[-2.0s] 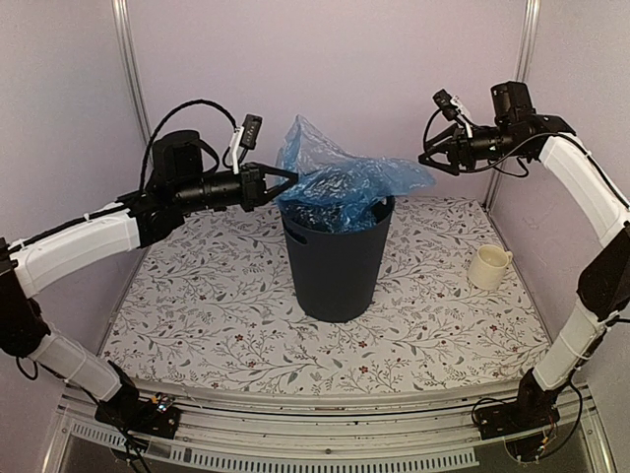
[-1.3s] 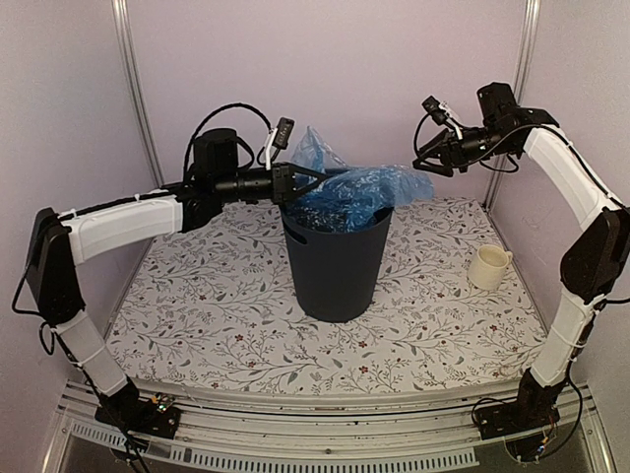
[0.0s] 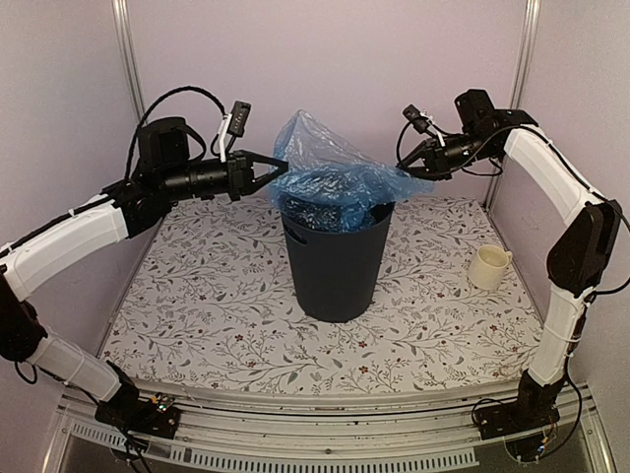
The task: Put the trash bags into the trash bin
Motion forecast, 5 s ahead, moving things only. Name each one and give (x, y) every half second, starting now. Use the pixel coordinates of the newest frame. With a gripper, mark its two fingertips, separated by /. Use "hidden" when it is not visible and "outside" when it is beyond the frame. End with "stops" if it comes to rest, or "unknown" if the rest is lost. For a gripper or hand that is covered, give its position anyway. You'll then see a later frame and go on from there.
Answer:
blue plastic trash bag: (339, 178) (345, 182) (348, 188) (348, 187) (350, 183) (364, 186) (354, 188) (343, 190) (339, 193) (339, 197) (337, 199)
robot's left gripper: (285, 166)/(285, 166) (287, 184)/(287, 184) (303, 181)/(303, 181) (300, 176)/(300, 176) (304, 178)/(304, 178) (323, 175)/(323, 175) (289, 176)/(289, 176) (279, 196)/(279, 196) (284, 210)/(284, 210) (269, 205)/(273, 203) (264, 176)/(269, 170)
robot's right gripper: (397, 173)/(398, 170) (400, 150)/(400, 149) (400, 151)/(409, 140) (391, 175)/(393, 166) (386, 163)/(386, 163) (395, 146)/(395, 146) (386, 159)/(386, 159) (379, 162)/(379, 161) (375, 189)/(375, 189) (379, 185)/(380, 184) (381, 179)/(384, 178)

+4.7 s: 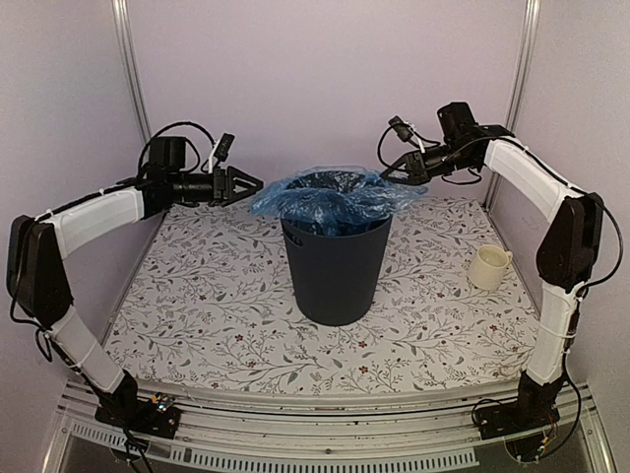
robot's left gripper: (256, 190)/(262, 186) (274, 186)/(276, 180) (281, 194)/(281, 194) (286, 209)/(286, 209) (286, 207)/(286, 207) (286, 206)/(286, 206) (276, 227)/(276, 227) (236, 204)/(242, 199) (253, 185)/(256, 189) (267, 202)/(270, 205) (276, 216)/(276, 217)
robot's right gripper: (382, 179)/(383, 178) (381, 181)/(382, 181) (381, 181)/(381, 181) (384, 183)/(384, 183) (386, 179)/(386, 179) (387, 193)/(388, 193) (389, 212)/(392, 213) (424, 175)/(428, 175) (424, 165)/(420, 158) (396, 193)/(392, 186) (387, 204)/(384, 200)

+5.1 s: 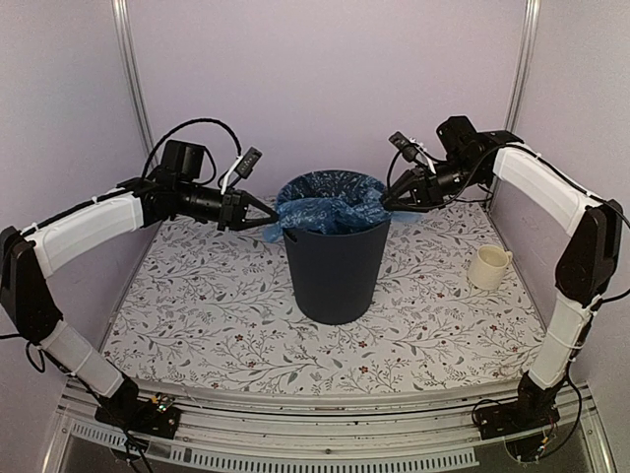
blue plastic trash bag: (336, 204) (336, 204) (337, 204) (337, 204) (336, 209) (337, 218) (336, 223) (338, 231) (339, 231) (362, 235) (366, 236)
dark grey trash bin: (335, 245) (335, 245) (335, 245) (335, 245) (336, 244) (336, 244) (337, 244) (337, 244) (337, 244) (359, 247) (363, 248)
robot's left gripper: (278, 218)/(278, 218) (277, 217)/(279, 221) (278, 220)/(278, 221) (281, 224)/(281, 224) (285, 262)/(285, 262) (289, 269)/(289, 269) (273, 269)/(278, 275) (241, 229)/(252, 242) (250, 213)/(259, 211) (294, 229)/(302, 231) (260, 237)/(272, 239)
robot's right gripper: (385, 206)/(383, 202) (398, 198)/(396, 191) (400, 205)/(398, 199) (400, 204)/(400, 204) (398, 233)/(398, 233) (400, 262)/(400, 261) (399, 262)/(399, 260) (416, 272)/(417, 254) (416, 164)/(418, 157) (385, 175)/(386, 168) (399, 216)/(397, 206)

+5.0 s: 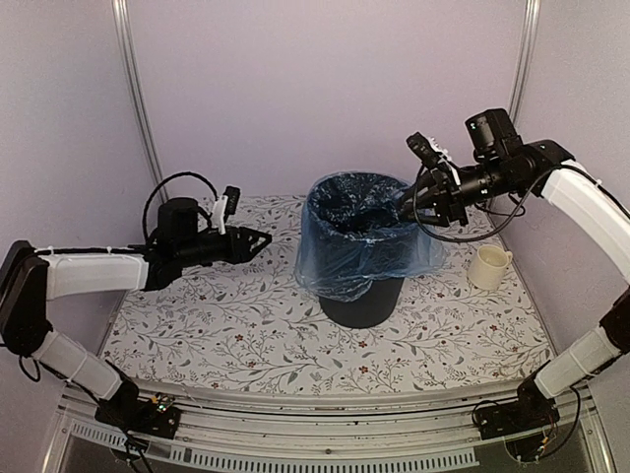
blue plastic trash bag: (366, 236) (366, 236) (366, 236) (385, 242) (390, 243) (390, 242) (387, 242) (347, 243) (311, 246) stops
dark grey trash bin: (363, 248) (363, 248) (363, 248) (381, 251) (387, 252) (387, 252) (384, 252) (344, 253) (311, 256) stops
robot's left gripper: (260, 237)/(272, 239) (265, 233)/(274, 237) (290, 222)/(298, 223) (325, 256)/(332, 261) (286, 255)/(295, 259) (278, 160)/(291, 165) (346, 136)/(350, 139) (345, 189)/(345, 189) (324, 209)/(324, 209) (323, 263)/(323, 263) (318, 285)/(318, 285)
robot's right gripper: (399, 217)/(397, 206) (387, 205)/(387, 200) (370, 195)/(371, 192) (372, 211)/(372, 210) (376, 218)/(376, 217) (436, 160)/(438, 154) (453, 223)/(453, 213) (407, 246)/(403, 234) (376, 262)/(368, 250) (413, 218)/(409, 208) (395, 215)/(395, 210)

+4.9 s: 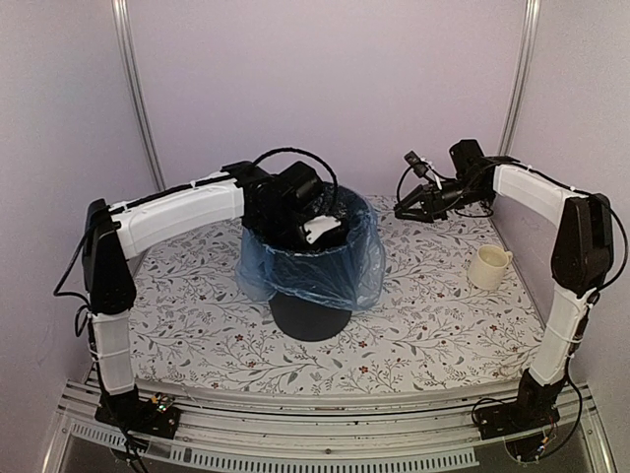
blue plastic trash bag: (312, 247) (314, 245) (312, 244) (312, 243) (320, 254) (323, 255) (323, 256) (320, 259) stops
dark grey trash bin: (311, 259) (312, 258) (308, 257) (308, 256) (314, 271) stops
robot's left gripper: (317, 280)/(317, 280) (318, 309)/(318, 309) (317, 319)/(317, 319) (321, 322)/(321, 322) (320, 342)/(320, 342) (321, 337)/(321, 337) (324, 336)/(324, 336) (323, 335)/(323, 335) (323, 322)/(323, 322) (326, 308)/(326, 308) (332, 274)/(332, 274)
robot's right gripper: (396, 215)/(396, 210) (386, 224)/(385, 218) (386, 225)/(385, 219) (398, 207)/(396, 197) (396, 199)/(385, 198) (386, 198)/(378, 199) (378, 206)/(378, 206) (373, 227)/(373, 227) (373, 235)/(373, 235) stops

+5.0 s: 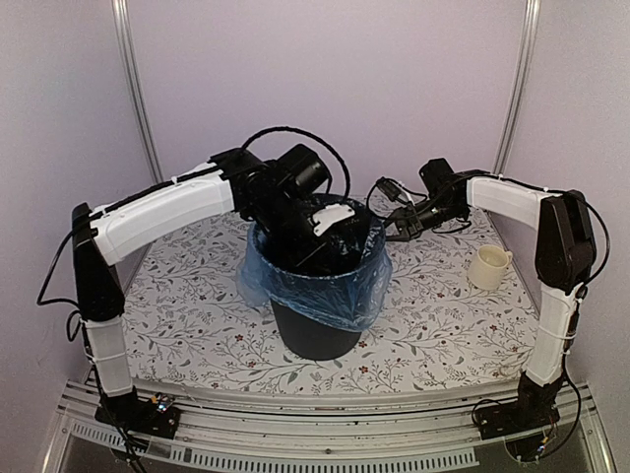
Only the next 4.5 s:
robot's left gripper: (332, 274)/(332, 274) (273, 191)/(283, 198) (244, 243)/(251, 243) (261, 270)/(267, 271) (235, 261)/(240, 264) (282, 294)/(284, 297) (278, 318)/(282, 323) (237, 268)/(251, 278) (189, 199)/(223, 198) (175, 160)/(215, 162)
robot's right gripper: (373, 239)/(373, 239) (393, 216)/(393, 219) (385, 241)/(382, 235) (386, 249)/(382, 240) (405, 242)/(402, 235) (395, 254)/(393, 250) (387, 270)/(386, 267) (434, 232)/(433, 227) (448, 176)/(467, 168) (476, 120)/(507, 119)

